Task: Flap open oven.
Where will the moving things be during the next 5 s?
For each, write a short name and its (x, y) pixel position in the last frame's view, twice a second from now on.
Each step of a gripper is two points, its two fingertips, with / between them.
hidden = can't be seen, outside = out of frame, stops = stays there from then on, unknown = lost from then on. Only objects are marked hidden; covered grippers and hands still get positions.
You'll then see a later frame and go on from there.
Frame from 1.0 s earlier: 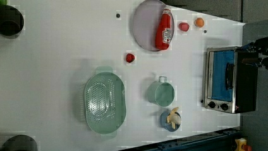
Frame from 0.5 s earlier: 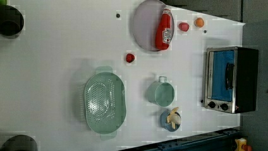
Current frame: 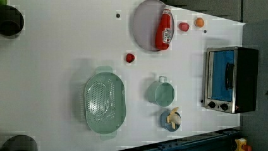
blue oven door with black handle: (222, 75) (222, 75) (222, 75) (222, 75) (222, 75) (222, 75) (222, 75) (222, 75) (220, 75) (213, 75) (202, 75)
robot gripper: outside (250, 93)/(252, 96) (252, 81)/(253, 83) (245, 81)/(246, 83) (240, 79)/(241, 81) (235, 79)/(238, 80) (233, 78)/(236, 79) (231, 78)/(233, 78) (223, 76)/(226, 77) (208, 74)/(210, 75) (191, 76)/(194, 76)

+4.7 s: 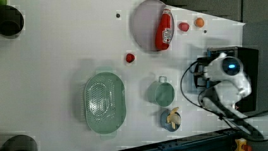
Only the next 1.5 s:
blue oven door with black handle: (206, 75) (199, 75) stops
robot gripper: (196, 74)/(200, 75) (187, 76)/(190, 77) (191, 69)/(193, 72) (195, 61)/(196, 66)

